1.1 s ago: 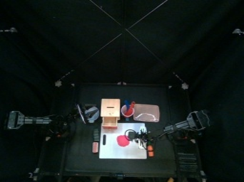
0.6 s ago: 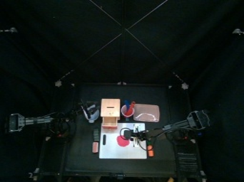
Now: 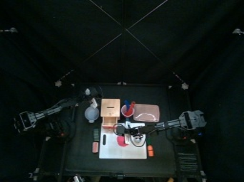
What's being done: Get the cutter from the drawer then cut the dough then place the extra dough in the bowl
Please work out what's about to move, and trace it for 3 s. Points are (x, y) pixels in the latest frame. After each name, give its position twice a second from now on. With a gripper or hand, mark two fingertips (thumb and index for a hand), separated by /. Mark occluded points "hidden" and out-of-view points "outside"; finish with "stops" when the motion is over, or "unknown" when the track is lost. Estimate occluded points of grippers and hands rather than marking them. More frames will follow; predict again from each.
left gripper: (96, 108)/(91, 97) (104, 104)/(100, 94) (107, 101)/(104, 98) (108, 101)/(105, 101) stops
right gripper: (128, 136)/(128, 123) (121, 137)/(121, 125) (116, 136)/(117, 124) (113, 134)/(115, 123) stops
hand on the left: outside (80, 181)/(83, 174) (83, 178)/(85, 170) (84, 178)/(87, 169) (84, 179)/(88, 170) stops

